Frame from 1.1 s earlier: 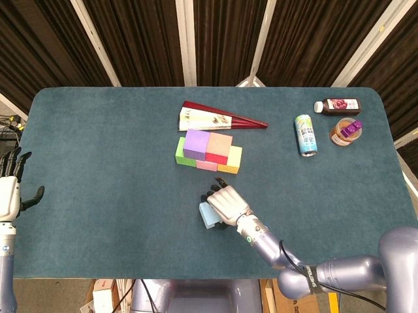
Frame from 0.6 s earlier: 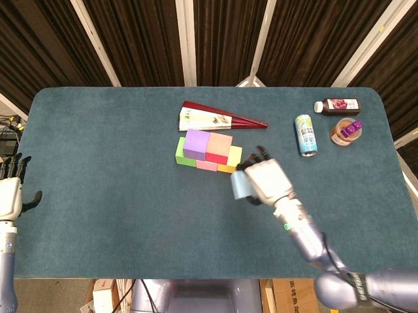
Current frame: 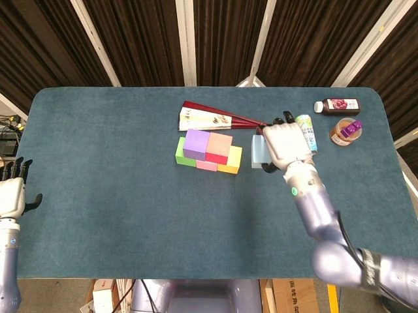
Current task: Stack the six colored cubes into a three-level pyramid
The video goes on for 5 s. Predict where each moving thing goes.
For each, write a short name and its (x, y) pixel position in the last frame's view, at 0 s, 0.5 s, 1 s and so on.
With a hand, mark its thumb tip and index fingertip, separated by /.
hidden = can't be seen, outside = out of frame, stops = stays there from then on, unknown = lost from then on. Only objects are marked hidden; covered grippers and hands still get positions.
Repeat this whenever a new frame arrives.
light blue cube: (265, 151) (222, 126) (199, 127) (196, 129) (199, 131) (202, 132) (205, 134) stops
right robot hand: (264, 166)/(260, 128) (218, 138)/(221, 110) (196, 138)/(199, 107) (193, 141)/(193, 109) (196, 142)/(195, 112) (199, 143)/(198, 113) (202, 143)/(201, 114) stops

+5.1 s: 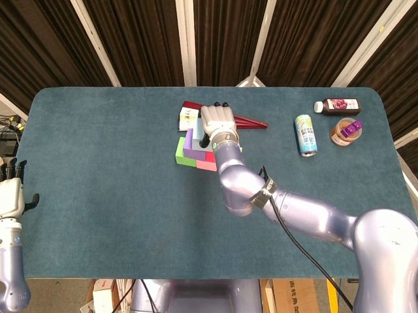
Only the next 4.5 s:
left robot hand: (37, 194)/(25, 161) (37, 194)/(25, 160) (37, 194)/(25, 160) (37, 194)/(24, 160) (35, 194)/(23, 160) (35, 194)/(22, 160) (36, 192)/(24, 158) (39, 189)/(27, 155) (48, 192)/(39, 156) (46, 204)/(37, 167)
right robot hand: (202, 145)/(200, 116) (201, 145)/(199, 115) (200, 145)/(198, 110) (193, 147)/(191, 110) (191, 145)/(191, 107) (189, 144)/(190, 105) (190, 150)/(188, 109) (191, 158)/(185, 115) (261, 162)/(263, 112) (329, 207)/(338, 166)

